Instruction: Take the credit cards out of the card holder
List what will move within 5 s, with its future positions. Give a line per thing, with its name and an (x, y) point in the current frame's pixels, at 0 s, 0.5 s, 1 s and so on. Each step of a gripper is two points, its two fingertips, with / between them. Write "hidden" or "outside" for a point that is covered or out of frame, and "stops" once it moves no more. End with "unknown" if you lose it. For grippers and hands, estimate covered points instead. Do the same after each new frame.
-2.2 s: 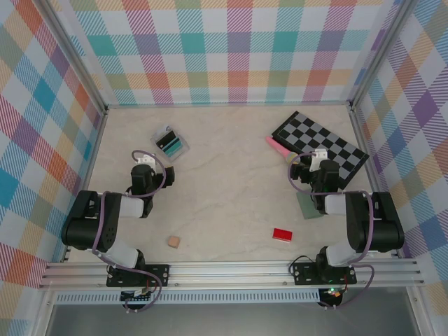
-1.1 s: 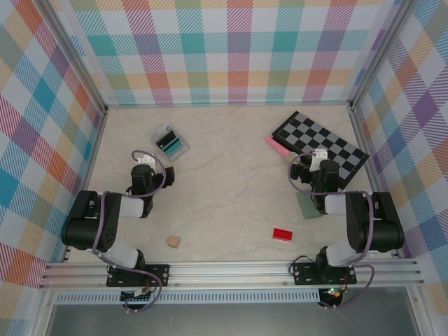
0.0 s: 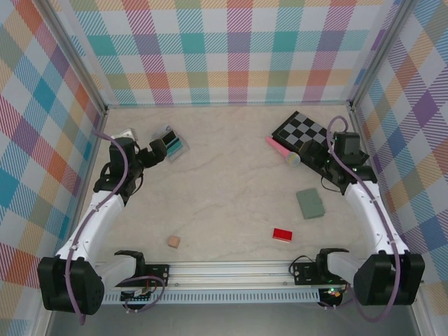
green card holder: (310, 204) (310, 204) (305, 203) (293, 202) (279, 199) (264, 197) (247, 197) (239, 196) (222, 190) (204, 185) (203, 187)
robot's left gripper: (120, 156)/(145, 144) (124, 168)/(149, 157) (128, 166)/(152, 157) (136, 167)/(160, 158) (164, 173)/(185, 167) (212, 185)/(223, 181) (224, 190)/(232, 187) (225, 193)/(232, 190) (228, 189)/(231, 188) (195, 172)/(197, 173) (190, 173)/(195, 175)
robot's right gripper: (308, 148)/(330, 161) (305, 179)/(328, 191) (303, 188)/(325, 199) (273, 193)/(293, 200) (267, 184)/(285, 191) (265, 189)/(277, 192) (250, 189)/(257, 191) (245, 190)/(252, 192) (244, 186)/(255, 189) (249, 166)/(271, 171) (260, 164)/(283, 172)

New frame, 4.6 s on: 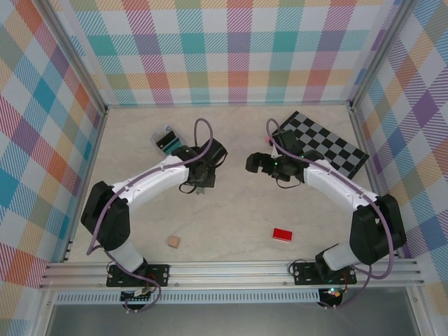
green card holder: (201, 184) (204, 187) (206, 189) (206, 189) (208, 194) (214, 205) (216, 209) (217, 208) (222, 204) (227, 198) (224, 199)
robot's left gripper: (189, 170)/(191, 171) (191, 174)/(200, 177) (173, 177)/(196, 173) (141, 194)/(165, 184) (140, 194)/(163, 184) (143, 195)/(166, 185) (146, 200)/(169, 189) (145, 202)/(168, 190) (151, 201)/(172, 189) (182, 197)/(195, 188) (198, 197)/(205, 191)
robot's right gripper: (250, 164)/(272, 169) (261, 166)/(283, 174) (241, 166)/(259, 169) (202, 171)/(224, 164) (200, 176)/(220, 167) (226, 191)/(248, 182) (224, 192)/(244, 184) (214, 203)/(228, 195) (224, 193)/(239, 189) (224, 196)/(238, 197) (227, 193)/(239, 193)

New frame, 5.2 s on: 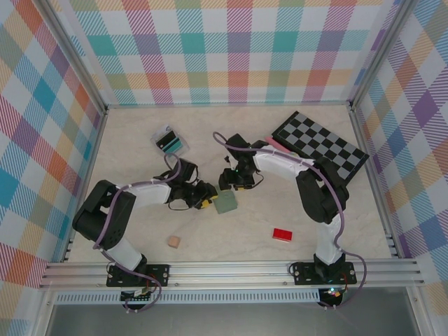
green card holder: (224, 200) (224, 200) (224, 200) (224, 199) (224, 198) (225, 195) (226, 192) (227, 190) (226, 192) stops
robot's left gripper: (202, 196)/(208, 192) (204, 196)/(207, 194) (204, 196)/(206, 195) (203, 196)/(205, 195) (201, 196)/(207, 193) (183, 192)/(196, 187) (163, 189)/(184, 180) (144, 195)/(168, 183) (152, 198)/(175, 187) (183, 192)/(197, 183) (199, 189)/(206, 185)
robot's right gripper: (224, 188)/(236, 187) (222, 193)/(232, 191) (223, 194)/(232, 191) (227, 191)/(233, 191) (230, 189)/(241, 189) (237, 190)/(246, 190) (239, 189)/(240, 189) (227, 175)/(227, 175) (228, 176)/(229, 176) (247, 183)/(248, 183) (248, 185)/(248, 185)

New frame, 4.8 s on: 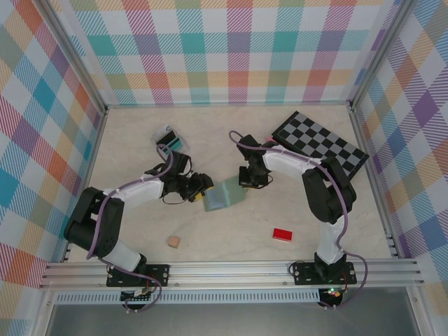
robot's left gripper: (194, 189)/(204, 183) (198, 190)/(206, 186) (191, 193)/(201, 187) (191, 191)/(199, 188) (192, 192)/(200, 189) (194, 191)/(204, 187) (201, 189)/(210, 186) (210, 188)/(219, 184) (209, 188)/(223, 183) (208, 186)/(225, 179) (215, 180)/(232, 171)
robot's right gripper: (248, 184)/(248, 184) (248, 185)/(248, 185) (247, 185)/(248, 185) (247, 186)/(247, 186) (246, 187)/(246, 187) (246, 187)/(246, 187) (245, 188)/(245, 188) (244, 189)/(245, 189) (245, 188)/(247, 188) (244, 177)/(252, 177) (244, 174)/(252, 175)

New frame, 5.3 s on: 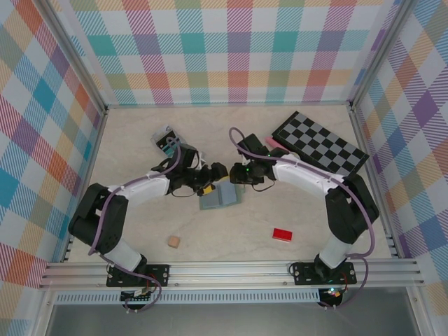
robot's left gripper: (205, 180)/(220, 171) (186, 191)/(198, 182) (189, 192)/(199, 185) (191, 192)/(200, 185) (193, 191)/(200, 186) (193, 190)/(201, 184) (197, 188)/(204, 184) (203, 188)/(207, 185) (204, 188)/(205, 187) (204, 188)/(205, 187) (200, 189)/(205, 186)
robot's right gripper: (233, 177)/(242, 177) (222, 181)/(232, 180) (227, 187)/(238, 186) (231, 186)/(231, 186) (233, 185)/(233, 185) (232, 186)/(233, 186) (233, 187)/(233, 187) (231, 188)/(233, 187) (226, 189)/(235, 189) (221, 183)/(234, 183) (222, 187)/(234, 186)

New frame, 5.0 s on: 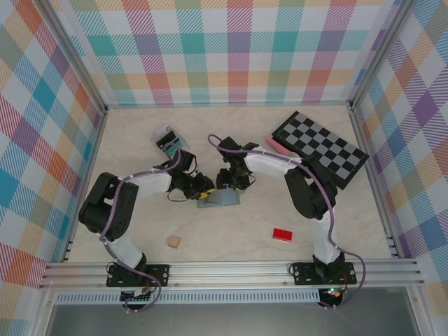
robot's left gripper: (200, 189)/(205, 186) (190, 193)/(198, 189) (193, 192)/(198, 190) (195, 191)/(199, 190) (208, 184)/(213, 181) (212, 186)/(219, 183) (201, 188)/(207, 186) (204, 183)/(208, 181) (207, 185)/(211, 183) (210, 186)/(212, 185) (206, 184)/(206, 184)
robot's right gripper: (222, 187)/(234, 186) (224, 186)/(235, 186) (225, 187)/(235, 186) (225, 187)/(235, 186) (227, 184)/(239, 183) (237, 175)/(250, 176) (227, 183)/(234, 184) (227, 187)/(233, 187) stops

